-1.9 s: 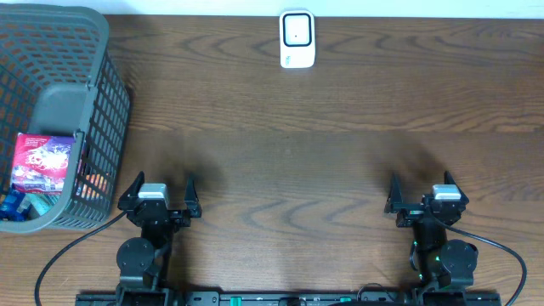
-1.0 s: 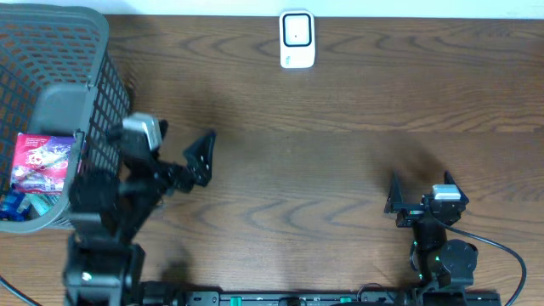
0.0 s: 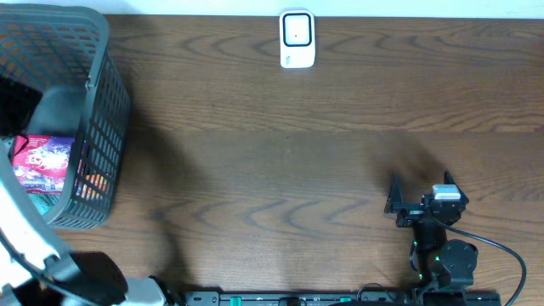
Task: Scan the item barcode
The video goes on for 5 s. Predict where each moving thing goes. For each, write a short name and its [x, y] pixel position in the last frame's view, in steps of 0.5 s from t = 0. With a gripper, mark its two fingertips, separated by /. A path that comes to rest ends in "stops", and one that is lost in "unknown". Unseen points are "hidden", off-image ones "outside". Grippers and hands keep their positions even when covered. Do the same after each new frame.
red and purple packet: [43, 163] [43, 163] [43, 163] [54, 160] [65, 159] [75, 160] [75, 160] [76, 159] [73, 144] [56, 82] [206, 104]
robot's left gripper: [7, 147]/[30, 101] [24, 194]/[38, 151] [41, 198]/[51, 163] [55, 182]/[55, 180] [0, 122]/[1, 120] [3, 149]/[19, 103] [40, 184]/[50, 144] [77, 174]/[81, 156] [59, 152]/[60, 148] [26, 90]/[29, 85] [210, 92]/[215, 91]

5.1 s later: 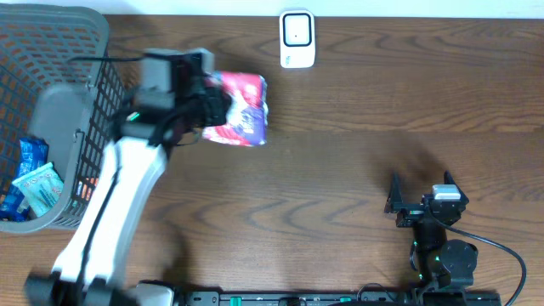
red and purple packet: [235, 109] [251, 137] stops
teal wipes packet: [40, 190] [40, 190] [40, 190] [40, 190] [40, 190] hidden [32, 156] [60, 77] [205, 61] [239, 87] [272, 112]
robot's left gripper: [225, 100]/[229, 100] [228, 125]/[254, 122] [78, 62]/[110, 44] [20, 190]/[32, 156] [38, 215]/[52, 188] [49, 207]/[50, 206] [35, 168]/[36, 166] [21, 89]/[22, 87] [206, 80]/[208, 79] [278, 124]/[279, 123] [272, 127]/[290, 120]

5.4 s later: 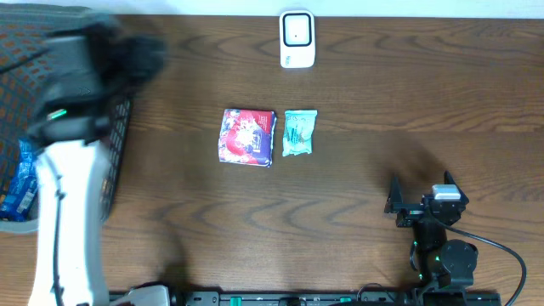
blue cookie pack: [23, 179] [23, 179] [23, 179] [23, 179] [23, 180] [26, 181] hidden hidden hidden [30, 181] [37, 178]
robot's left gripper: [142, 59]/[158, 43] [24, 172]/[29, 147] [20, 190]/[26, 171] [6, 171]/[13, 152] [19, 169]/[28, 147] [23, 168]/[32, 147] [30, 162]/[31, 160] [12, 163]/[29, 132] [18, 167]/[34, 138] [34, 162]/[35, 160] [33, 140]/[35, 135]

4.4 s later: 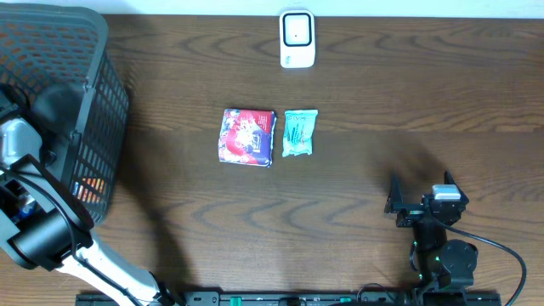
blue cookie pack: [28, 181] [36, 179] [42, 177] [42, 178] [26, 136] [86, 61] [237, 62] [299, 103] [324, 119] stops
robot's left gripper: [32, 160]/[33, 158] [38, 144]/[39, 143] [33, 165]/[51, 139] [47, 166]/[50, 163] [33, 129]/[36, 123] [64, 46]/[70, 41] [279, 76]/[286, 77] [298, 108]/[319, 111] [166, 42]/[191, 33] [11, 166]/[18, 134] [51, 187]/[60, 150]

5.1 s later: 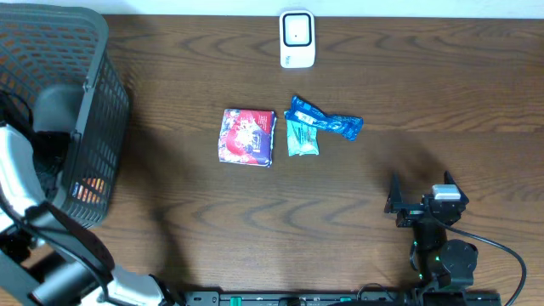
small orange packet: [88, 190] [88, 190] [61, 158] [27, 123] [149, 111] [277, 116] [281, 138] stops
robot's left gripper: [57, 190]/[67, 154] [84, 201]/[94, 169] [89, 183]/[91, 179] [6, 117]/[6, 109] [161, 67]/[168, 63] [281, 106]/[287, 105] [263, 124]/[300, 121] [182, 111]/[225, 95] [149, 130]/[190, 107] stops
robot's right gripper: [394, 174]/[442, 172] [394, 174]/[442, 172] [394, 174]/[442, 172] [394, 174]/[442, 172] [394, 174]/[442, 172] [394, 174]/[442, 172] [394, 174]/[442, 172] [394, 174]/[442, 172] [398, 173]/[446, 173] [385, 177]/[430, 158] [380, 127]/[425, 113]

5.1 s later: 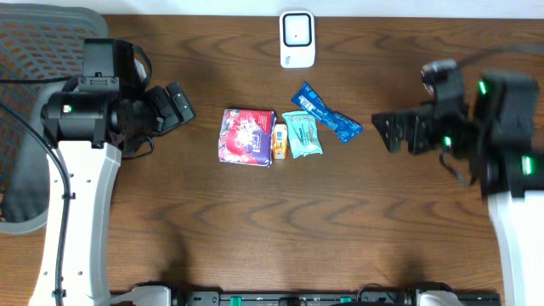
blue cookie pack: [326, 113] [326, 113] [326, 113] [327, 114] [336, 110] [341, 107] [344, 102] [343, 109] [335, 110] [324, 112] [313, 117]
robot's right gripper: [372, 116]/[413, 106] [343, 105]/[376, 105] [335, 105]/[360, 98] [328, 117]/[335, 115] [339, 110]/[339, 110] [328, 103]/[352, 95] [338, 103]/[361, 91] [347, 113]/[347, 113] [341, 102]/[341, 102] [341, 127]/[341, 127] [327, 121]/[327, 121]

